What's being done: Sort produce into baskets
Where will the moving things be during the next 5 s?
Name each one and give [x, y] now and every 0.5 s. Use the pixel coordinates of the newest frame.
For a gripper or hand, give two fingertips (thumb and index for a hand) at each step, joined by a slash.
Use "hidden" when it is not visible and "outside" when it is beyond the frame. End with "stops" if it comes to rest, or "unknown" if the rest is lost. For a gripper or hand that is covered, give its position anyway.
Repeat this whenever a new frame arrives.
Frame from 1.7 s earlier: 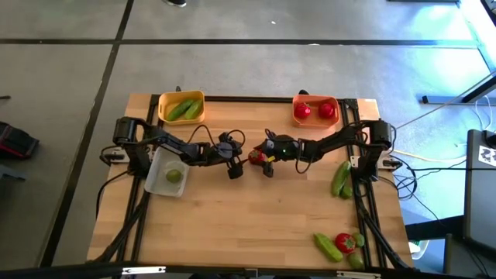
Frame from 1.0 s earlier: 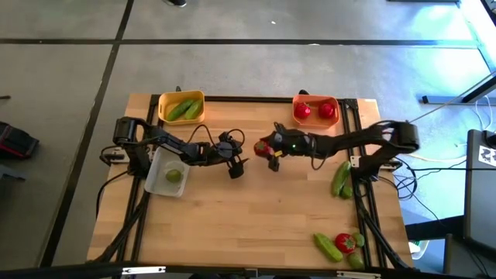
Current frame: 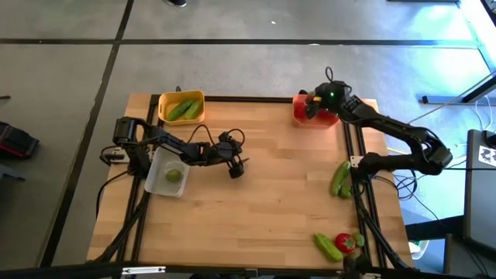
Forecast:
robot's right gripper: [308, 99]/[317, 93] [309, 105]/[318, 99] [308, 106]/[318, 100] [307, 106]/[319, 98] [303, 103]/[314, 95] [295, 130]/[303, 118] [303, 164]/[310, 152] [324, 171]/[335, 161] [327, 177]/[339, 169] [331, 186]/[343, 177] [334, 191]/[346, 182]

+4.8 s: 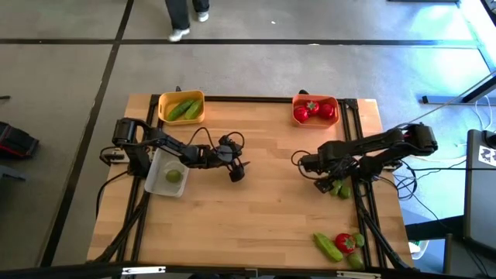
dark green cucumber: [339, 178] [332, 176] [325, 174] [311, 168] [297, 160] [282, 153] [266, 143] [257, 140] [255, 143] [253, 145] [252, 145]
human hand: outside outside outside outside outside [212, 19]/[216, 22] [205, 34]/[208, 40] outside outside outside outside
robot's left gripper: [244, 148]/[250, 162] [244, 148]/[250, 162] [244, 147]/[250, 162] [244, 147]/[250, 161] [244, 149]/[251, 162] [244, 142]/[250, 157] [236, 135]/[241, 149] [243, 133]/[247, 146] [245, 127]/[248, 140] [250, 129]/[252, 143] [254, 135]/[256, 145]
robot's right gripper: [333, 189]/[344, 179] [331, 190]/[343, 180] [314, 186]/[324, 176] [312, 179]/[318, 172] [312, 175]/[314, 171] [290, 167]/[292, 162] [269, 156]/[271, 152] [258, 153]/[259, 148] [254, 156]/[255, 151] [252, 160]/[252, 154] [252, 159]/[252, 154]

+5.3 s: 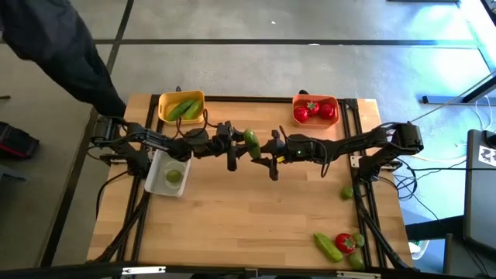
dark green cucumber: [253, 145] [243, 135] [210, 113] [192, 103] [191, 102] [187, 103] [184, 105] [181, 105] hidden hidden hidden
human hand: outside outside [90, 54]/[95, 60] [54, 91]/[51, 98] [61, 111]/[60, 119] outside outside outside outside outside outside
robot's left gripper: [254, 136]/[256, 144] [246, 128]/[249, 135] [212, 107]/[218, 113] [191, 95]/[198, 100] [182, 92]/[189, 97] [175, 93]/[182, 98] [174, 96]/[181, 101] [178, 96]/[186, 105] [186, 98]/[192, 107] [203, 105]/[211, 115] [220, 135]/[224, 147]
robot's right gripper: [251, 159]/[252, 152] [267, 162]/[269, 149] [273, 164]/[277, 152] [270, 165]/[274, 154] [268, 165]/[272, 153] [268, 165]/[272, 153] [268, 165]/[272, 153] [268, 165]/[272, 153] [268, 165]/[272, 153] [268, 166]/[271, 154] [272, 173]/[274, 161]

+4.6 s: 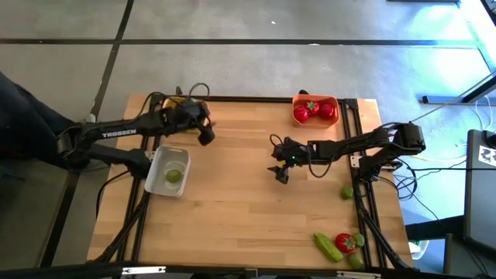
light green cucumber: [328, 247] [328, 247] [328, 247] [328, 247] [328, 246] [328, 246] [329, 242] hidden [289, 181] hidden hidden
red tomato: [345, 243] [345, 243] [345, 243] hidden hidden hidden hidden [352, 213] [349, 215] [346, 209] [347, 207]
human hand: outside outside [62, 124]/[60, 133] [60, 116]/[59, 125] [56, 102]/[57, 112] [52, 89]/[55, 99] [52, 126]/[60, 141] [53, 159]/[59, 165] outside outside outside
robot's left gripper: [209, 111]/[215, 122] [221, 139]/[225, 151] [222, 145]/[226, 157] [222, 144]/[226, 156] [222, 144]/[226, 156] [225, 142]/[228, 154] [225, 142]/[228, 154] [226, 142]/[229, 154] [235, 150]/[238, 162] [240, 155]/[243, 166] [242, 155]/[245, 167]
robot's right gripper: [268, 168]/[271, 156] [275, 177]/[278, 164] [305, 209]/[306, 194] [322, 238]/[325, 224] [329, 254]/[335, 240] [327, 245]/[332, 234] [320, 222]/[322, 214] [303, 195]/[303, 188] [280, 176]/[279, 168] [272, 174]/[271, 166] [279, 176]/[276, 162]

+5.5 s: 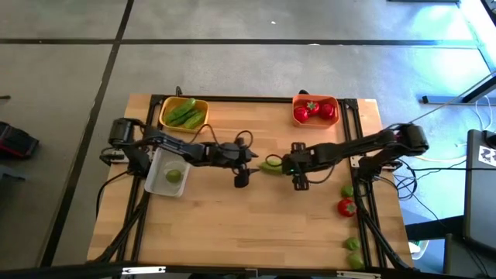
light green cucumber: [274, 167] [274, 167] [273, 167] [266, 159] [253, 136] [218, 120] [197, 115] stops
robot's left gripper: [258, 157]/[259, 170] [269, 160]/[269, 172] [266, 163]/[266, 173] [262, 161]/[262, 166] [243, 137]/[245, 143] [210, 124]/[213, 128] [189, 122]/[193, 125] [183, 119]/[189, 122] [184, 122]/[193, 129] [204, 131]/[210, 140] [210, 142]/[215, 152]
robot's right gripper: [291, 175]/[290, 162] [291, 175]/[293, 163] [290, 175]/[292, 163] [290, 174]/[293, 162] [290, 174]/[293, 161] [289, 174]/[292, 161] [287, 173]/[290, 161] [287, 173]/[290, 160] [287, 173]/[290, 160] [292, 176]/[295, 163] [316, 190]/[318, 175]

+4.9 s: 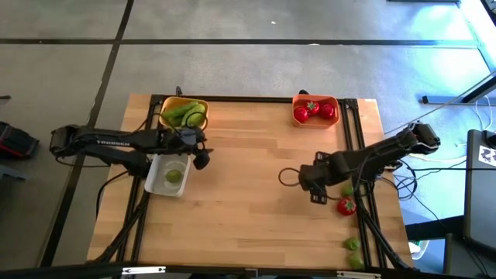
red tomato: [346, 206] [346, 206] hidden hidden hidden hidden hidden hidden hidden [317, 116] [317, 117]
robot's right gripper: [312, 188]/[314, 174] [330, 207]/[332, 193] [342, 220]/[345, 200] [348, 214]/[350, 196] [345, 210]/[347, 196] [338, 208]/[340, 196] [320, 172]/[324, 161] [316, 135]/[322, 125] [318, 117]/[325, 109] [319, 117]/[327, 110] [318, 122]/[327, 114]

